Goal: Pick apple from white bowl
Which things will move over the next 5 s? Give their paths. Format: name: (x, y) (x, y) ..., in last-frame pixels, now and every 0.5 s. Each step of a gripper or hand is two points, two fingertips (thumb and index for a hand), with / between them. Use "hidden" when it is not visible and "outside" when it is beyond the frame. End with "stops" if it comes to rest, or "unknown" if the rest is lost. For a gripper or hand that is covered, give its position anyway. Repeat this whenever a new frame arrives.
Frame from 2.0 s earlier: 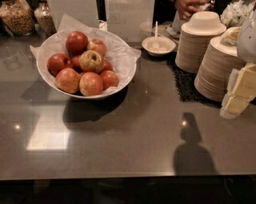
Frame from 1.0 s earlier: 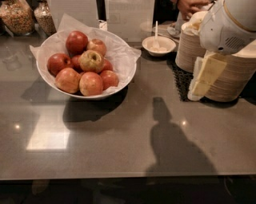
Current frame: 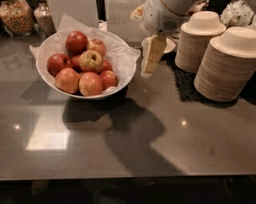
robot gripper: (146, 75)/(131, 16) (134, 68)/(115, 7) (125, 58)/(106, 0) (118, 64)/(96, 1) (113, 67)/(87, 4) (113, 67)/(82, 6) (113, 65)/(77, 6) (108, 63)/(60, 13) (105, 66)/(54, 17) (104, 74)/(55, 25) (105, 82)/(60, 34)
human hand: outside (191, 1)/(199, 2) (186, 2)/(194, 5) (182, 2)/(189, 4) outside outside (179, 3)/(186, 9) outside outside (205, 5)/(212, 7) (205, 7)/(212, 10)

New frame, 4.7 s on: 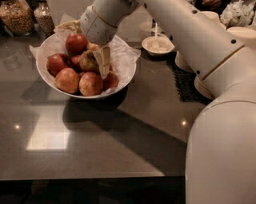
robot gripper: (104, 78)/(55, 30) (106, 84)/(63, 36) (112, 82)/(69, 36) (118, 77)/(72, 34) (117, 77)/(71, 34) (117, 77)/(70, 34) (113, 76)/(65, 33) (110, 76)/(60, 33) (109, 76)/(64, 39) (108, 75)/(70, 48) (107, 75)/(76, 57)
human hand: (203, 4)/(212, 8) (206, 8)/(213, 11) (201, 8)/(206, 11) (194, 6)/(198, 10) outside outside outside outside outside outside outside

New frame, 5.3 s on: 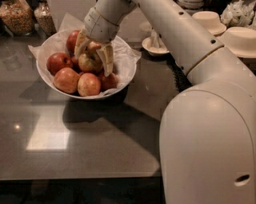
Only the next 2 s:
yellow-green apple: (90, 62) (88, 59) (80, 45) (74, 31) (73, 28)
robot gripper: (107, 75)/(76, 57) (101, 70)/(75, 54) (92, 57)/(66, 41) (87, 46)/(58, 27) (86, 43)/(57, 24)

